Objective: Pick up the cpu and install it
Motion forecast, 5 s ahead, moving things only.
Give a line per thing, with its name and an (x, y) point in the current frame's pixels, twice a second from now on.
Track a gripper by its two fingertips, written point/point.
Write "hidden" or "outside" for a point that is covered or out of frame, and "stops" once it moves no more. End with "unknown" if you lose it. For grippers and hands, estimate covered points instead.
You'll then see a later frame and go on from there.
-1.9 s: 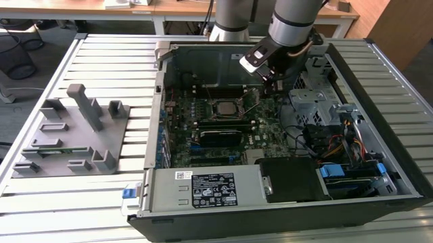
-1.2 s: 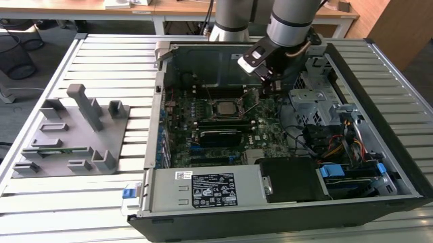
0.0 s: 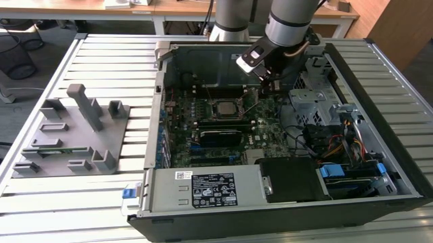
gripper: (261, 100)/(261, 100) (260, 100)/(260, 100) (259, 100)/(259, 100) (257, 100)/(257, 100) (256, 100)/(256, 99) (255, 99)/(255, 99) (254, 100)/(254, 99) stops

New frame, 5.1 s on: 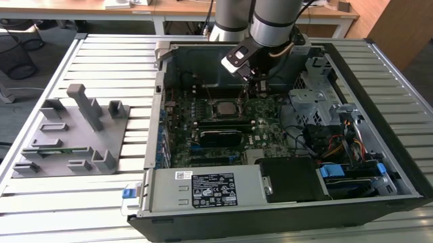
metal CPU socket load plate: (242, 99) (242, 99) (241, 99) (240, 99) (239, 99) (231, 105) (227, 109) stops
gripper: (251, 100)/(251, 100) (250, 100)/(250, 100) (248, 101)/(248, 101) (248, 101)/(248, 101) (246, 101)/(246, 101) (244, 101)/(244, 101) (243, 101)/(243, 101) (241, 101)/(241, 101) (238, 102)/(238, 101) (234, 102)/(234, 102) (232, 102)/(232, 102)

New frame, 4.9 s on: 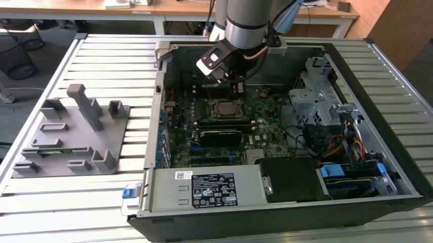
gripper: (232, 102)/(232, 102) (230, 102)/(230, 102) (229, 102)/(229, 102) (228, 102)/(228, 102) (226, 102)/(226, 102) (224, 102)/(224, 102) stops

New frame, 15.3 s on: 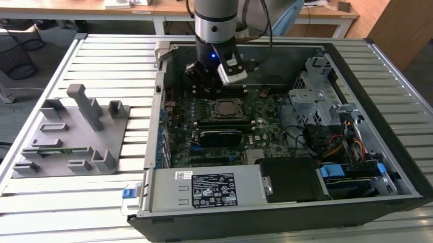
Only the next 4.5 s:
gripper: (213, 102)/(213, 102) (212, 102)/(212, 102) (210, 102)/(210, 102) (207, 102)/(206, 102) (203, 101)/(203, 101) stops

